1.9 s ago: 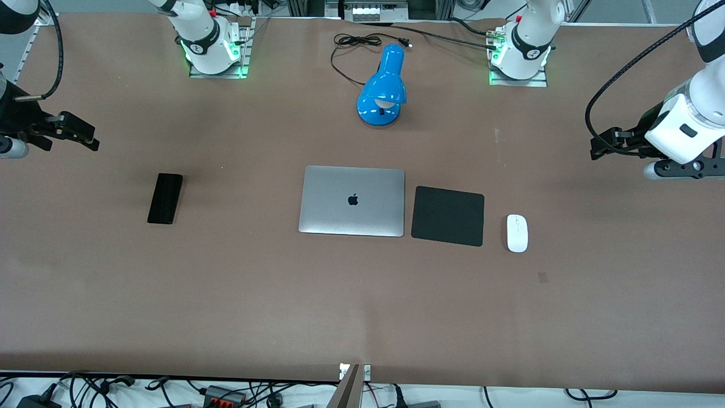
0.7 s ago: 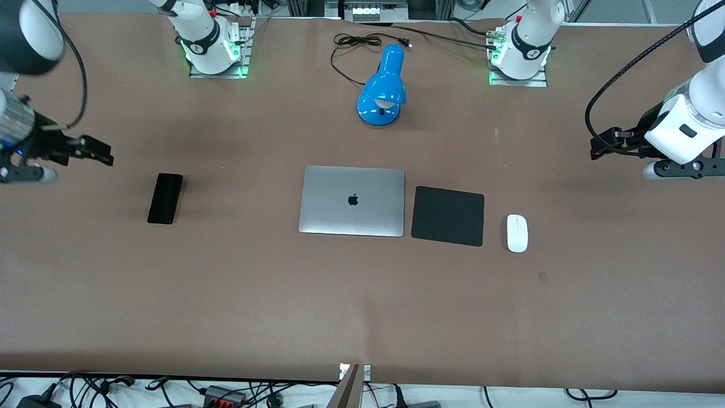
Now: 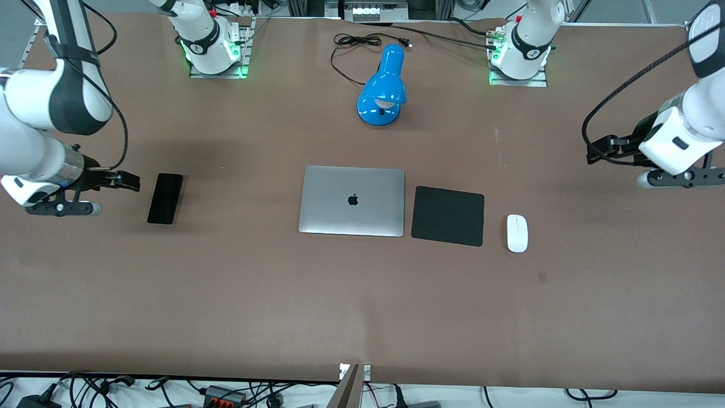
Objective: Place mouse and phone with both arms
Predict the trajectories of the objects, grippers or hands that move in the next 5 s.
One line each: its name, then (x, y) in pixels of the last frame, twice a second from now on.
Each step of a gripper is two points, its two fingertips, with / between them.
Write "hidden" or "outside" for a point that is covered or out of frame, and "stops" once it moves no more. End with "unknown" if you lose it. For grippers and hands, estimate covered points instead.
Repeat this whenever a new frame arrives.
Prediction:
robot's left gripper: (589, 160)/(632, 159) (584, 168)/(624, 166) (559, 214)/(594, 214) (525, 228)/(557, 231) (514, 229)/(546, 233) (509, 230)/(540, 234) (503, 231)/(533, 236) (501, 231)/(531, 235) (501, 230)/(530, 235) stops
robot's right gripper: (100, 187)/(136, 187) (113, 186)/(147, 188) (121, 192)/(152, 194) (130, 199)/(160, 201) (144, 200)/(172, 203) (151, 199)/(178, 203) (152, 198)/(179, 202) (155, 197)/(182, 201) stops

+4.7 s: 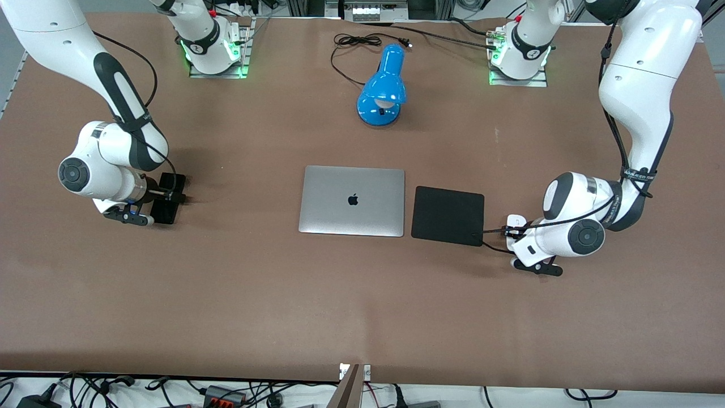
black smartphone: (168, 198) (168, 199) (168, 199) (189, 203) (240, 204) (257, 205) (272, 206) (279, 206) stops
white computer mouse: (517, 232) (505, 232) (494, 231) (479, 227) (468, 221) (460, 218) (454, 215) stops
robot's left gripper: (505, 233)/(524, 236) (505, 235)/(524, 239) (482, 230)/(501, 235) (470, 227)/(490, 231) (457, 222)/(476, 224) (443, 215)/(462, 218) (441, 219)/(470, 222) (503, 228)/(537, 226) (558, 194)/(597, 189) (556, 170)/(596, 165) (558, 165)/(598, 160)
robot's right gripper: (155, 192)/(181, 198) (157, 193)/(179, 198) (157, 193)/(179, 198) (173, 199)/(198, 200) (228, 200)/(252, 202) (247, 200)/(270, 203) (258, 201)/(280, 204) (266, 201)/(289, 205) (264, 201)/(291, 206) (244, 207)/(274, 213) (193, 207)/(230, 211)

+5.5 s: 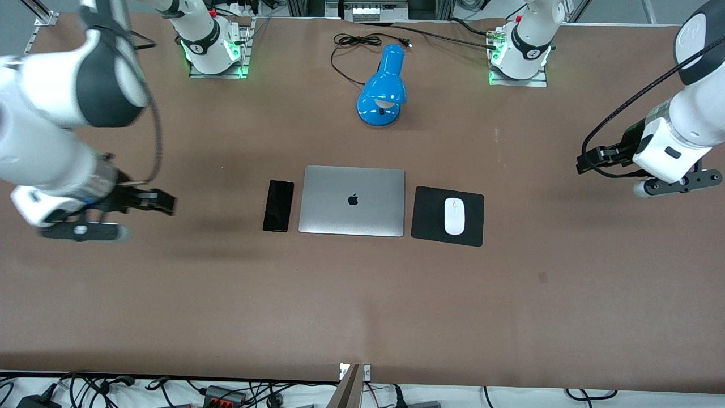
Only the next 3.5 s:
robot's right gripper: (130, 209)/(171, 211) (54, 199)/(98, 199) (39, 191)/(86, 190) (58, 176)/(101, 175) (52, 158)/(95, 158) (52, 158)/(96, 157) (49, 158)/(93, 158) (49, 153)/(93, 152)

